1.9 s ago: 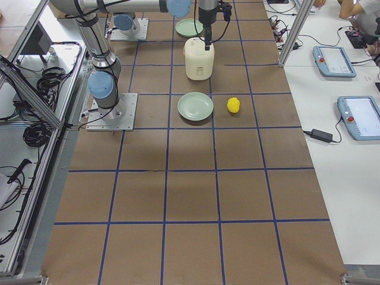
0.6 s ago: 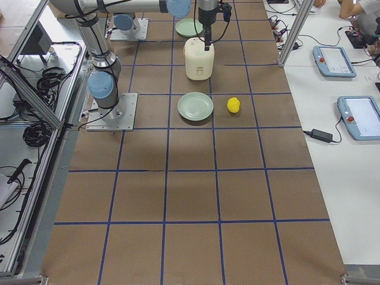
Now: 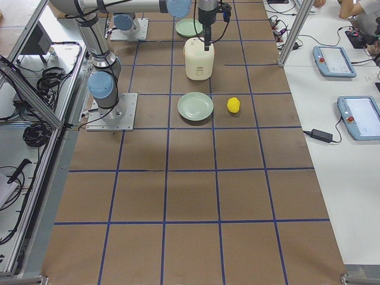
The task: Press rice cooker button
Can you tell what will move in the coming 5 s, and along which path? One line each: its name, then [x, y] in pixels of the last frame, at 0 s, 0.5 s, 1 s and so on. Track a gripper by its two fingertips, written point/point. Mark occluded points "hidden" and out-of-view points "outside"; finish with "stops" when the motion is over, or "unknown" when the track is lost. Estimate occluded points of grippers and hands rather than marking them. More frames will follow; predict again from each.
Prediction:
robot's right gripper: [206, 38]/[207, 50] [206, 41]/[206, 49] [205, 42]/[205, 42] [201, 40]/[201, 40] [201, 42]/[201, 42] [201, 46]/[201, 46] [201, 48]/[201, 48] [201, 51]/[201, 51] stops

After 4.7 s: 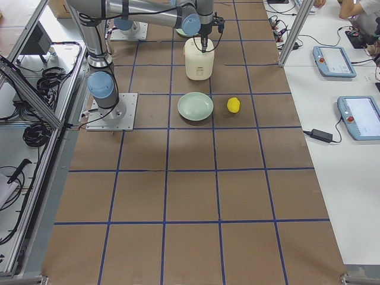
cream rice cooker: [199, 59] [199, 59] [199, 59] [199, 59] [199, 59] [199, 59] [199, 59] [199, 58] [199, 58] [199, 56] [199, 51]
robot's right gripper: [204, 52]/[204, 52] [203, 53]/[203, 53] [203, 53]/[203, 53] [202, 53]/[202, 53] [202, 53]/[202, 53] [201, 54]/[201, 54] [201, 55]/[201, 55] [202, 54]/[202, 54] [205, 49]/[205, 49] [207, 43]/[207, 43] [210, 45]/[210, 45]

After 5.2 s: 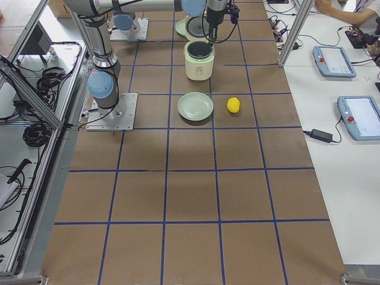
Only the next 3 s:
robot's right gripper: [211, 46]/[211, 46] [206, 35]/[206, 40] stops

